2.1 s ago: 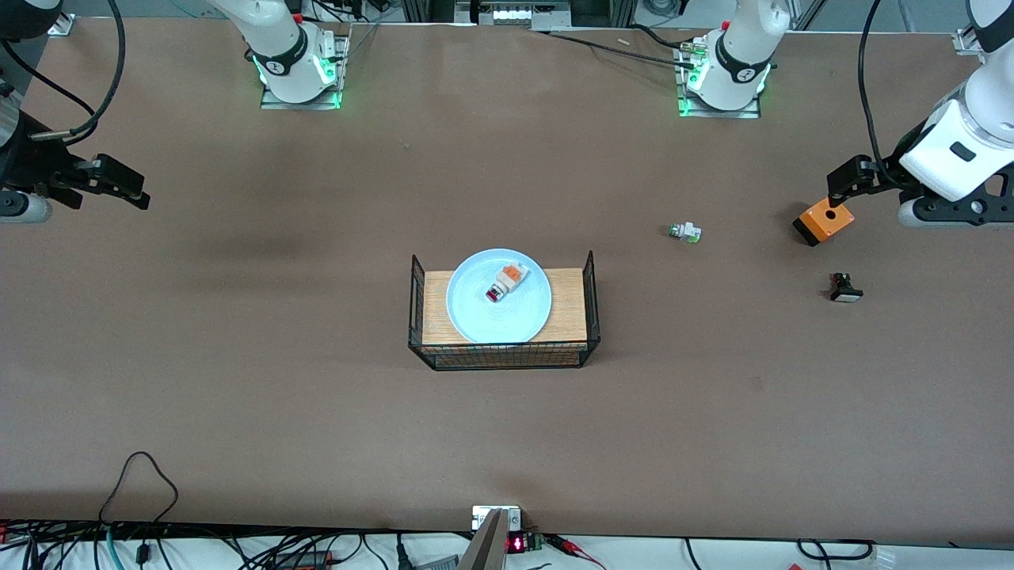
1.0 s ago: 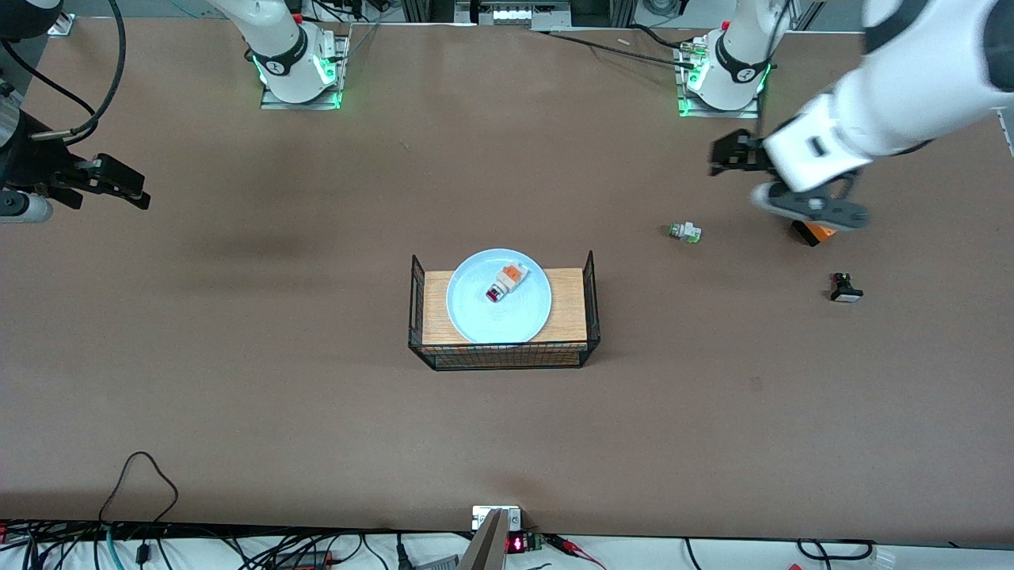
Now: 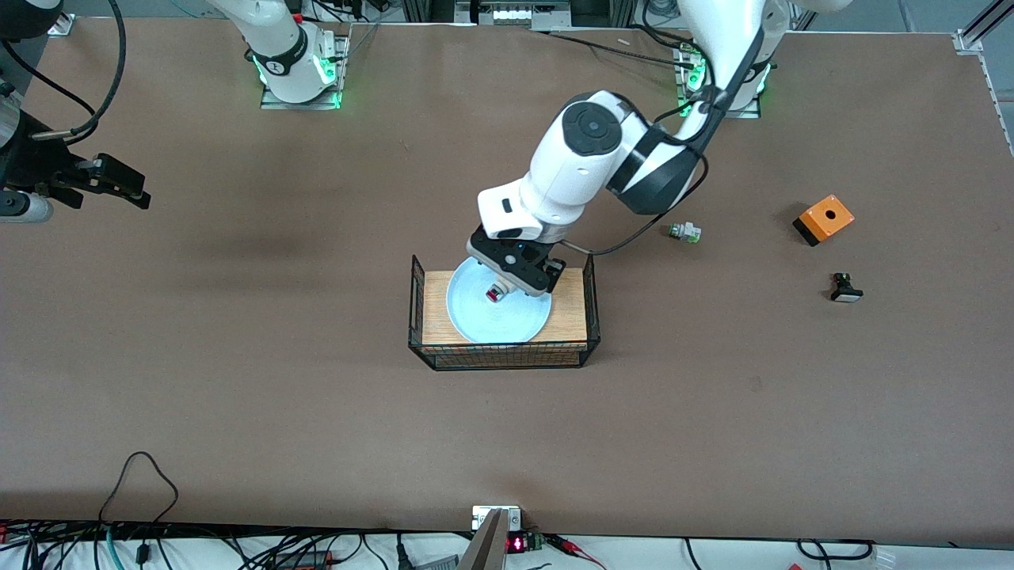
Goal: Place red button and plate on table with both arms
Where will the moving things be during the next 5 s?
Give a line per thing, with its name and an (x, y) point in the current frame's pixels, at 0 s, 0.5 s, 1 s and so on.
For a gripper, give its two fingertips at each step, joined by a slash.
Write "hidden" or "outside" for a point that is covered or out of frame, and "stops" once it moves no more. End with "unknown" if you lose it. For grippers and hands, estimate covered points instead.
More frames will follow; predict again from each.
red push button: (507, 282) (506, 283) (506, 283) (499, 280) hidden (744, 285) (761, 294) stops
robot's left gripper: (483, 261)/(525, 289) (486, 270)/(525, 296) (493, 278)/(512, 291) (499, 258)/(519, 271) (646, 240)/(670, 246) (749, 284)/(770, 288) (754, 292)/(772, 297) (743, 290)/(766, 296) (764, 266)/(807, 280) (798, 229)/(855, 242) (830, 227)/(893, 234)
robot's right gripper: (83, 203)/(145, 203) (86, 199)/(147, 199) (86, 199)/(148, 199) (86, 198)/(147, 199) (98, 198)/(158, 202) (262, 188)/(315, 205) (394, 211)/(431, 243) (442, 254)/(466, 292) (462, 259)/(479, 285) (473, 268)/(475, 271) (457, 242)/(458, 244)

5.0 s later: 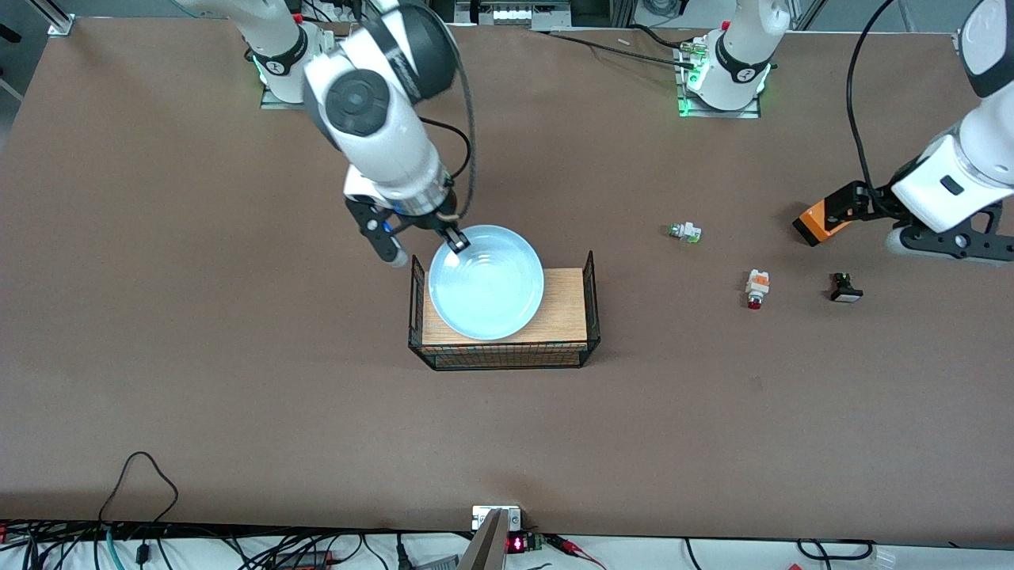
light blue plate: (486, 282) (421, 291) (344, 291) (250, 279) (257, 268) (268, 256) (275, 260) stops
robot's right gripper: (456, 242)/(457, 243) (400, 229)/(401, 231) (300, 263)/(301, 264) (199, 267)/(200, 267) (210, 267)/(211, 267) (224, 257)/(225, 257) (227, 261)/(230, 261) (216, 265)/(248, 264) (198, 265)/(245, 263) (112, 240)/(171, 237) (72, 226)/(133, 227)

